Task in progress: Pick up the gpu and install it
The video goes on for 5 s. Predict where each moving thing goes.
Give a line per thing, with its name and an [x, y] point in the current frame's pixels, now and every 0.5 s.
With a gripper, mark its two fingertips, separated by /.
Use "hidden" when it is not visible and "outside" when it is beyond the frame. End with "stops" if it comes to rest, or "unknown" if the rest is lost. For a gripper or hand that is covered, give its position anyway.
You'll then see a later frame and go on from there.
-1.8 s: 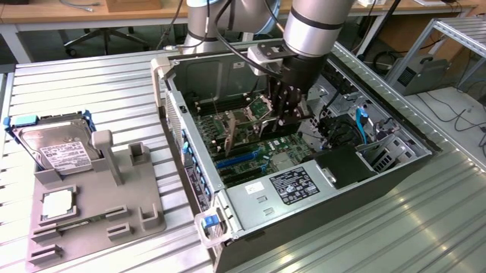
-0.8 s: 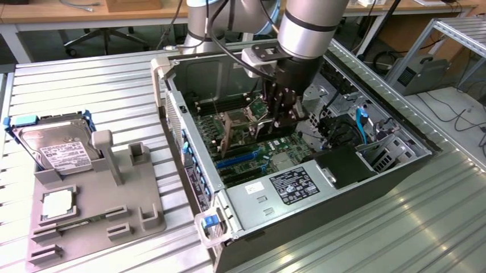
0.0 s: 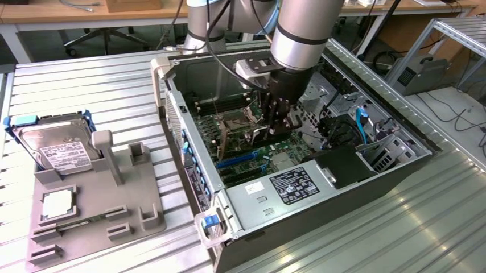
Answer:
graphics card with metal bracket: [256, 140] [246, 144] [246, 144] [245, 144] [245, 145] [244, 145] stops
gripper: [264, 130]/[268, 136] [255, 134]/[258, 140] [255, 134]/[258, 140] [254, 134]/[258, 141] [254, 135]/[257, 141] [253, 135]/[257, 142] [252, 136]/[256, 142] stops

